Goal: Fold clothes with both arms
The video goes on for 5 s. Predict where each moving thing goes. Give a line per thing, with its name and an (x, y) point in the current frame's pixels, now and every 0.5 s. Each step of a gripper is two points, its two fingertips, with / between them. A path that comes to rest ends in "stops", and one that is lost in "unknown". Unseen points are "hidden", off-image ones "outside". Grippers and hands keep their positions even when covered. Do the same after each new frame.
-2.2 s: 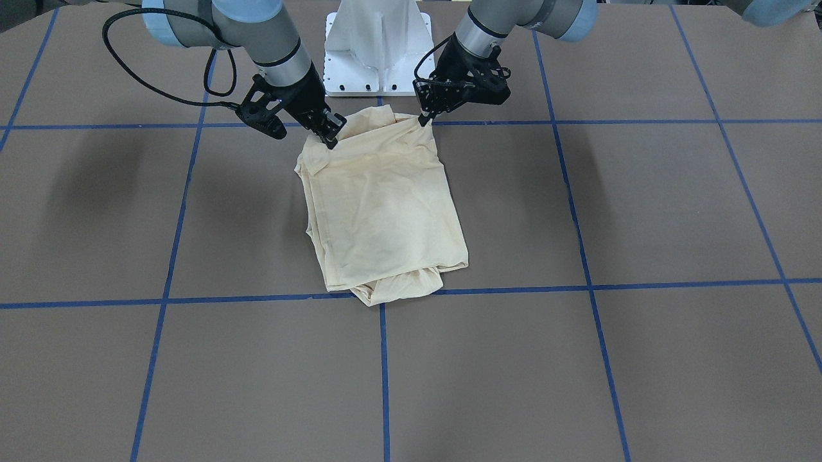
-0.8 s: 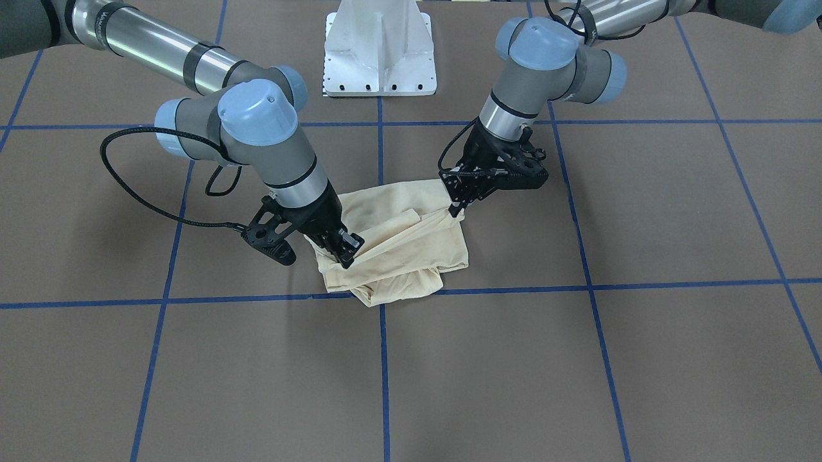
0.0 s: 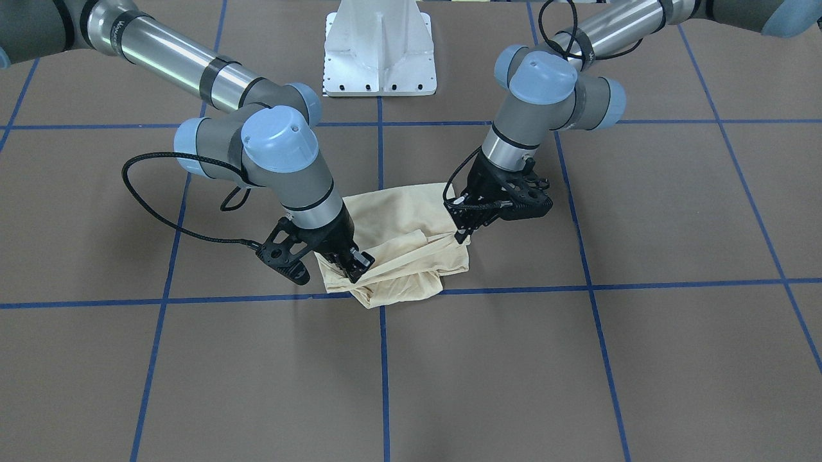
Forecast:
robot's left gripper: (460, 241)/(459, 241) (465, 247)/(464, 247) (462, 246)/(456, 247) (477, 245)/(452, 249) (520, 248)/(479, 253) (597, 256)/(548, 255) (679, 270)/(624, 264) (723, 283)/(664, 276) (767, 295)/(704, 287) (774, 302)/(712, 294) (781, 309)/(720, 301)
robot's right gripper: (356, 280)/(355, 279) (355, 285)/(354, 285) (369, 289)/(355, 281) (379, 291)/(346, 273) (390, 282)/(346, 272) (378, 274)/(328, 275) (342, 282)/(289, 286) (378, 257)/(328, 267) (404, 229)/(360, 240) (423, 240)/(388, 249) (425, 252)/(391, 261)

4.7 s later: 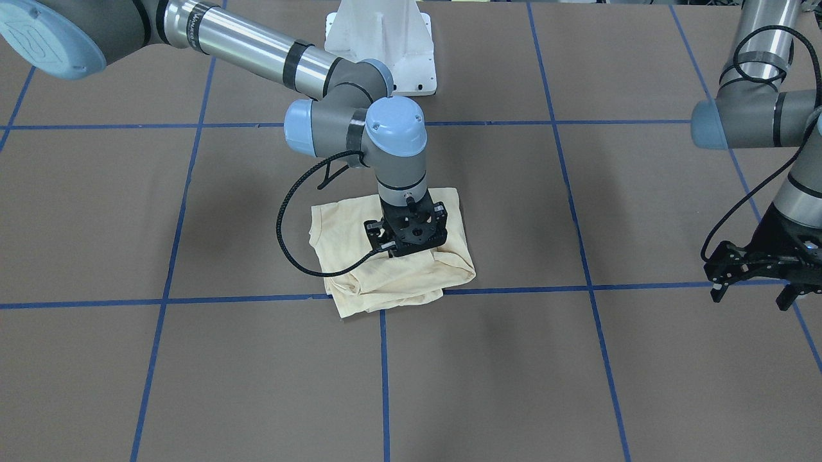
robot's right gripper: (426, 246)/(392, 255) (428, 262)/(395, 270) (440, 289)/(405, 297) (452, 298)/(413, 308) (442, 286)/(398, 298) (427, 285)/(381, 296) (427, 291)/(386, 300) (436, 286)/(394, 296) (443, 279)/(400, 290) (447, 291)/(405, 302) (454, 294)/(411, 306)

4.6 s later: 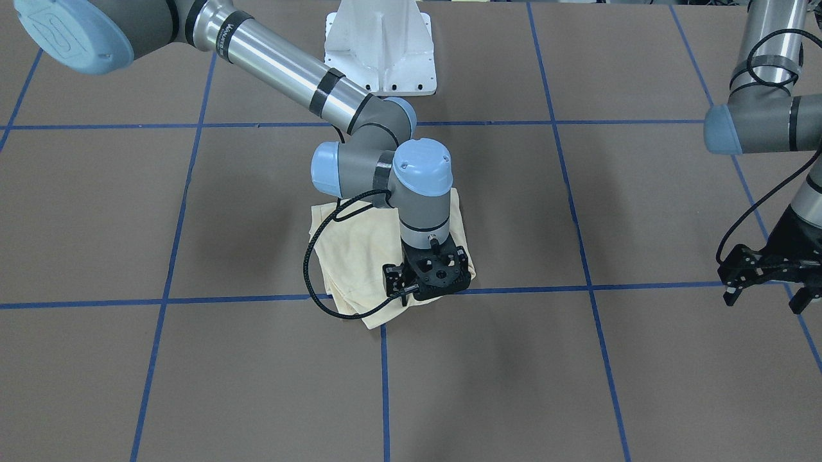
robot's left gripper: (790, 310)/(729, 302) (790, 310)/(729, 302) (788, 311)/(727, 303) (783, 315)/(720, 306) (781, 318)/(719, 307) (794, 307)/(732, 297) outside/(809, 279) outside outside outside outside
robot's right gripper: (447, 292)/(405, 303) (457, 294)/(413, 306) (447, 296)/(397, 307) (365, 317)/(307, 323) (230, 345)/(169, 354) (110, 358)/(47, 360) outside outside outside outside outside

